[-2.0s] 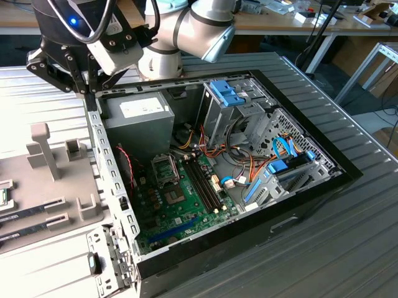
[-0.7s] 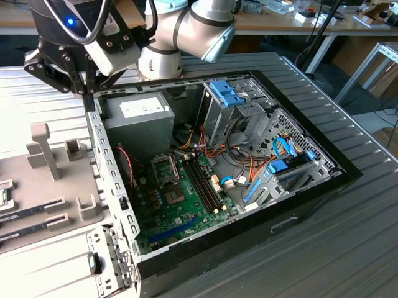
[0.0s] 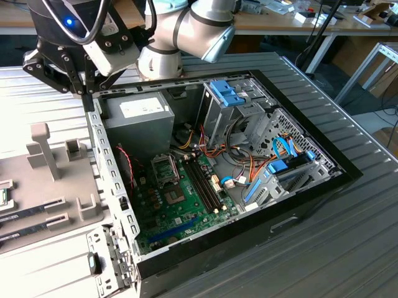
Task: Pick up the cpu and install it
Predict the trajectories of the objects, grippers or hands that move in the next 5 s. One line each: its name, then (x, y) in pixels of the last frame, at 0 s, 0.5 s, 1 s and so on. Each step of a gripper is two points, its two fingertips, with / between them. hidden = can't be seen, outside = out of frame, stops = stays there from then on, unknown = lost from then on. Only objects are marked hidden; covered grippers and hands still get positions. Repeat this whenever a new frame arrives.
gripper: (89, 108)/(89, 108) (85, 109)/(85, 109) (84, 110)/(84, 110) (83, 110)/(83, 110) (82, 110)/(82, 110) (82, 111)/(82, 111) (82, 111)/(82, 111) stops

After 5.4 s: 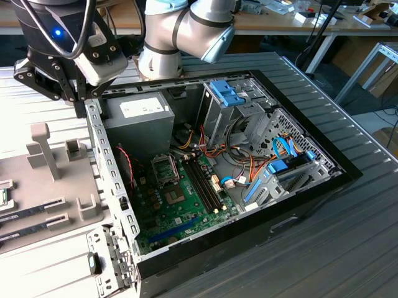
gripper: (82, 114)/(82, 114) (77, 115)/(77, 115) (73, 116)/(72, 116) (71, 116)/(71, 116) (71, 117)/(71, 117) (70, 117)/(70, 117) (70, 117)/(70, 117) (68, 118)/(68, 118) (67, 118)/(67, 118) (67, 118)/(67, 118) (63, 120)/(63, 120)

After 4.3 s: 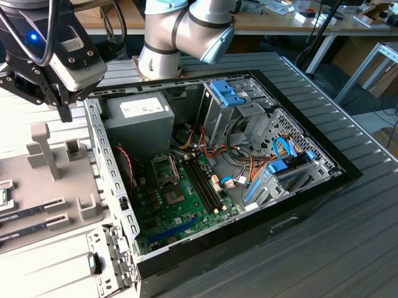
gripper: (67, 118)/(67, 118) (63, 120)/(63, 120) (62, 120)/(62, 120) (62, 120)/(61, 120) (59, 125)/(59, 125) (58, 125)/(58, 125) (57, 125)/(57, 125) stops

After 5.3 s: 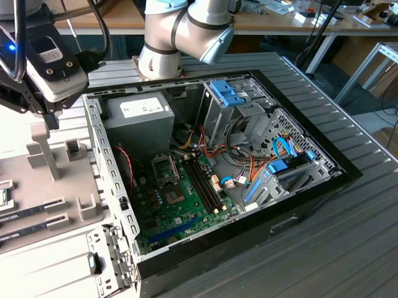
gripper: (54, 126)/(54, 126) (53, 126)/(53, 126) (52, 126)/(52, 126) (51, 126)/(51, 126) (50, 126)/(50, 126) (47, 127)/(47, 127) (46, 127)/(46, 127) (46, 127)/(45, 127) stops

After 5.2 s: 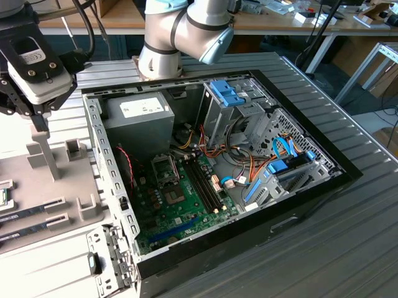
gripper: (43, 127)/(42, 127) (42, 127)/(42, 127) (41, 128)/(41, 128) (41, 128)/(40, 128) (38, 129)/(38, 129) (37, 129)/(37, 129) (36, 129)/(35, 129) (35, 129)/(34, 129) stops

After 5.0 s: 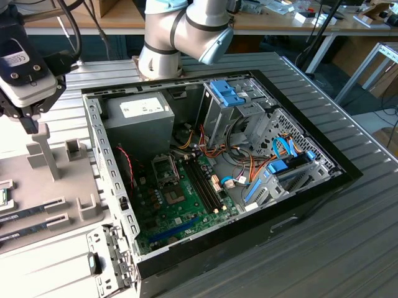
gripper: (32, 130)/(32, 130) (32, 130)/(32, 130) (30, 130)/(30, 130) (29, 130)/(28, 130) (27, 130)/(27, 130) (25, 131)/(24, 131) (23, 133)/(23, 133) (21, 134)/(21, 134) (19, 135)/(19, 135) (18, 136)/(18, 136) (16, 136)/(16, 136)

